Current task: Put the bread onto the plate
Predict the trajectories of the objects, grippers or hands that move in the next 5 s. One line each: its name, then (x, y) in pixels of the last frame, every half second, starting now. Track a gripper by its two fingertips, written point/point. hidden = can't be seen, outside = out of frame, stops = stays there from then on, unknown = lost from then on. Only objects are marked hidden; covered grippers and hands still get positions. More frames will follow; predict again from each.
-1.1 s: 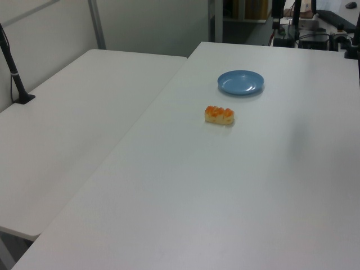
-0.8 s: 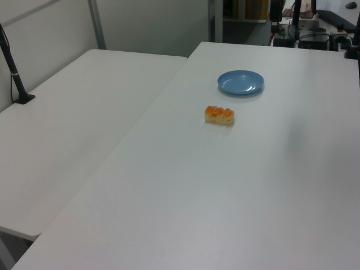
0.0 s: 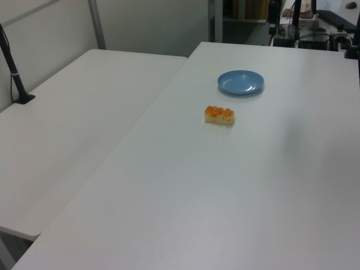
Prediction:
orange-topped bread: (219, 115) (219, 115) (219, 115) (219, 115) (220, 115) (220, 112) (222, 98) (238, 66) (238, 72) (238, 81) (238, 82)
gripper: (277, 24)/(273, 34) (258, 43)/(255, 54) (233, 81)/(224, 93) (230, 94)/(220, 106) (229, 105)/(219, 118) (226, 111)/(221, 118) (225, 97)/(223, 100) (240, 66)/(238, 70) (240, 72)/(239, 76) (243, 74)/(240, 84) (238, 57)/(232, 70)

